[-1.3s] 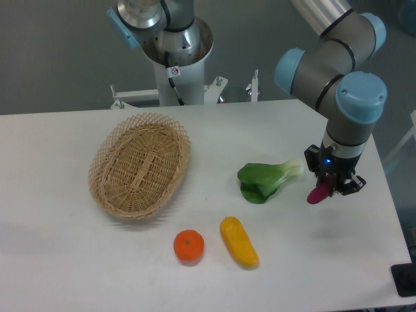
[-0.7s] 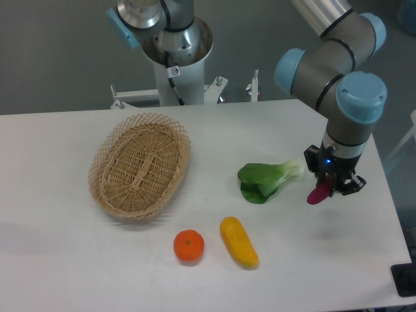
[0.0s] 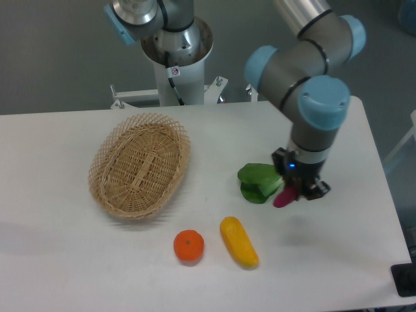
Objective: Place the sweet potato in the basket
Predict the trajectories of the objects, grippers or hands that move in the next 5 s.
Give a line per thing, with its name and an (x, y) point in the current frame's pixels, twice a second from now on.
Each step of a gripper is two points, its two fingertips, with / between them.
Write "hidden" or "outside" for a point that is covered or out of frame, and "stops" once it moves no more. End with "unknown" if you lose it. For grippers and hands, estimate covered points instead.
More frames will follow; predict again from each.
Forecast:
purple sweet potato: (290, 192) (230, 177) (189, 171) (164, 173) (142, 173) (144, 168) stops
gripper: (297, 196)/(289, 189) (237, 182)/(230, 175) (173, 172)/(168, 165) (145, 176)/(141, 168) (143, 177)/(136, 164) (148, 182)/(133, 154) (182, 185)/(162, 159) (240, 190)/(214, 166) (292, 181)/(266, 156) (317, 179)/(288, 156) (325, 181)/(296, 158)

